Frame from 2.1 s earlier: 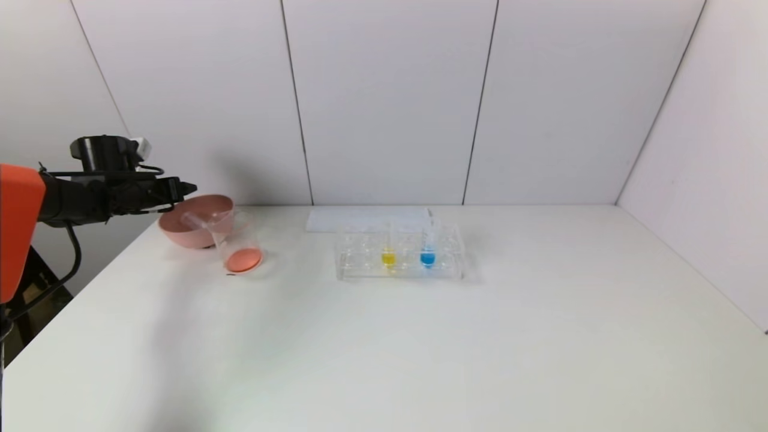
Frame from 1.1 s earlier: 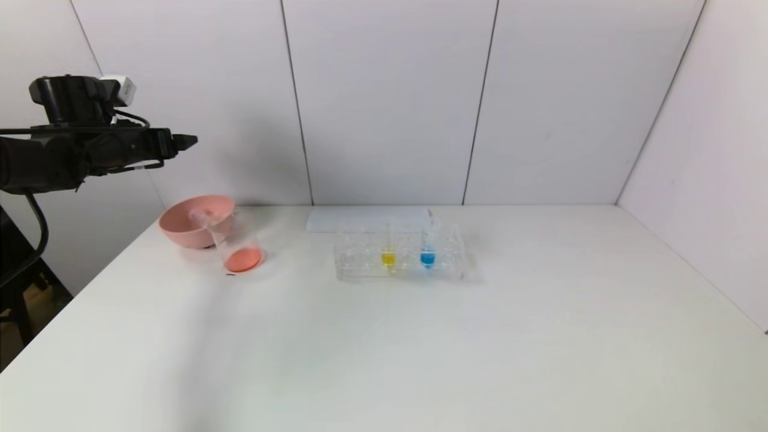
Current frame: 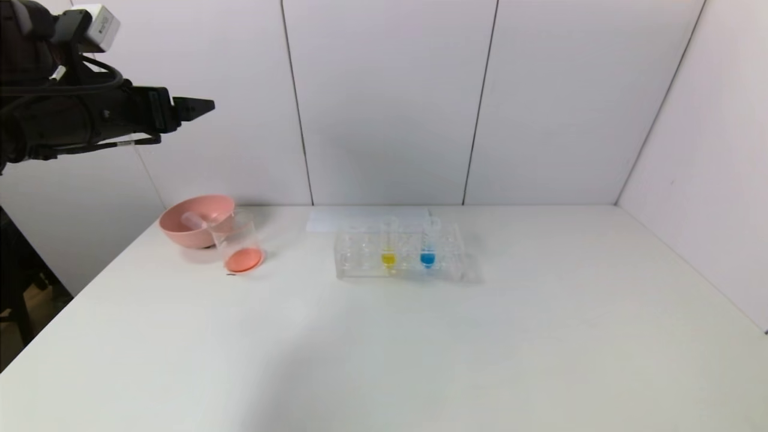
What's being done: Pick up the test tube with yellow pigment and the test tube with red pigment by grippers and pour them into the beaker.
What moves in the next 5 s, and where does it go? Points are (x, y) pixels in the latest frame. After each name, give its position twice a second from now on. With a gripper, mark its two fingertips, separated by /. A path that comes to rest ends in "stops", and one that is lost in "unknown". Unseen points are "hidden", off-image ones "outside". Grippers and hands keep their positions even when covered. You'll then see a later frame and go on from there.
robot's left gripper: (149, 100)/(208, 103) (131, 93)/(196, 96) (125, 103)/(193, 109) (153, 157)/(217, 173) (205, 200)/(263, 229) (236, 205)/(292, 236) (270, 209)/(323, 234) (302, 217)/(351, 235) (324, 223)/(370, 237) (341, 226)/(384, 240) (356, 227)/(398, 240)

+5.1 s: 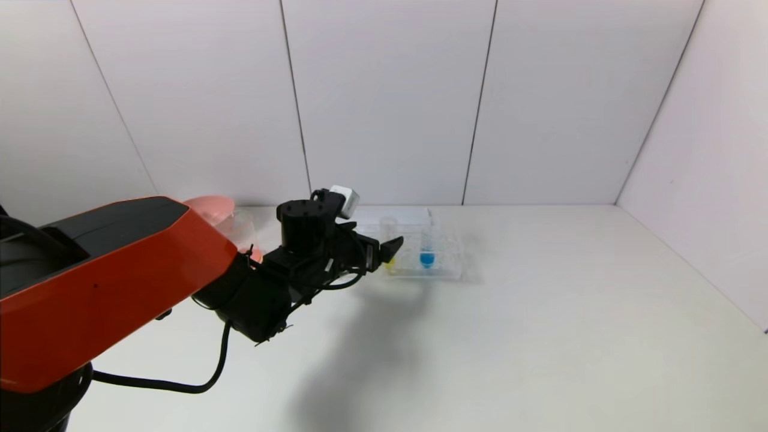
test tube with yellow pigment: (389, 242) (389, 242) (389, 242) (389, 242) (389, 242) (387, 235) (384, 228) (383, 219) (383, 204) (376, 187) (348, 171)
robot's left gripper: (357, 227)/(399, 240) (363, 222)/(405, 234) (367, 219)/(409, 231) (369, 224)/(411, 237) (377, 227)/(408, 236) (388, 231)/(399, 234) (388, 222)/(399, 226) (386, 205)/(397, 209) (391, 193)/(403, 197) (382, 174)/(395, 178) (360, 157)/(374, 160)

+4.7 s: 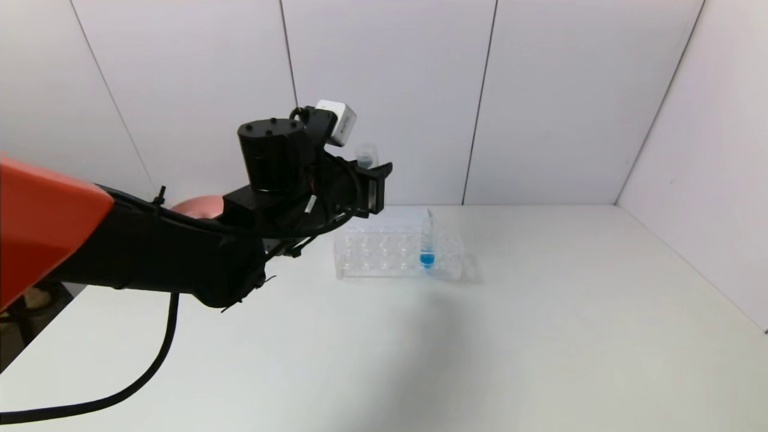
test tube with yellow pigment: (370, 178) (329, 166) (284, 158) (240, 155) (199, 154) (161, 157) (149, 165) (153, 172) (160, 178) (168, 184) (176, 186)
robot's left gripper: (374, 164)/(387, 168) (341, 153)/(355, 156) (286, 140)/(300, 143) (240, 137)/(254, 139) (201, 139)/(216, 140) (159, 143)/(174, 143) (143, 153)/(159, 153) (150, 160)/(164, 160) (159, 169)/(173, 170) (165, 173)/(179, 174) (172, 174)/(186, 174)

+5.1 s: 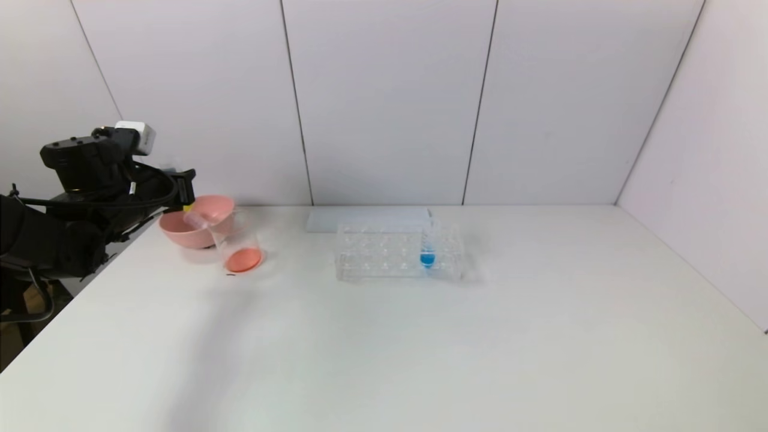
test tube with yellow pigment: (178, 186) (179, 194) (177, 197) (177, 200) (178, 202) (179, 202) (177, 201) (175, 206) stops
robot's left gripper: (176, 173)/(189, 173) (177, 181)/(191, 182) (178, 186)/(191, 188) (177, 185)/(189, 189) (186, 187)/(197, 192) (192, 190)/(201, 197) (190, 190)/(198, 199) (189, 195)/(196, 205) (191, 201)/(197, 211) stops

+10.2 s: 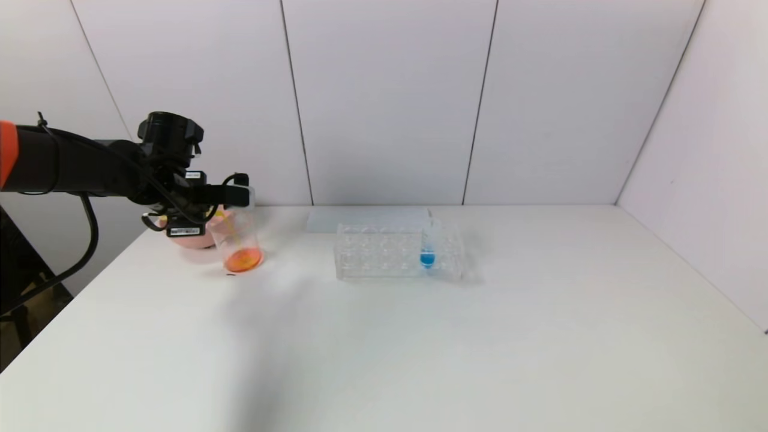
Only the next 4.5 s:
test tube with yellow pigment: (188, 211) (188, 211) (190, 210) (192, 207) (195, 205) (196, 202) (185, 179) (173, 162) (159, 152) (154, 153)
robot's left gripper: (203, 206)/(203, 219) (201, 206)/(200, 218) (200, 204)/(199, 217) (199, 203)/(197, 216) (204, 200)/(201, 212) (204, 198)/(201, 211) (194, 169)/(196, 182) (174, 148)/(185, 158) (157, 143)/(174, 147) (151, 136)/(168, 137)

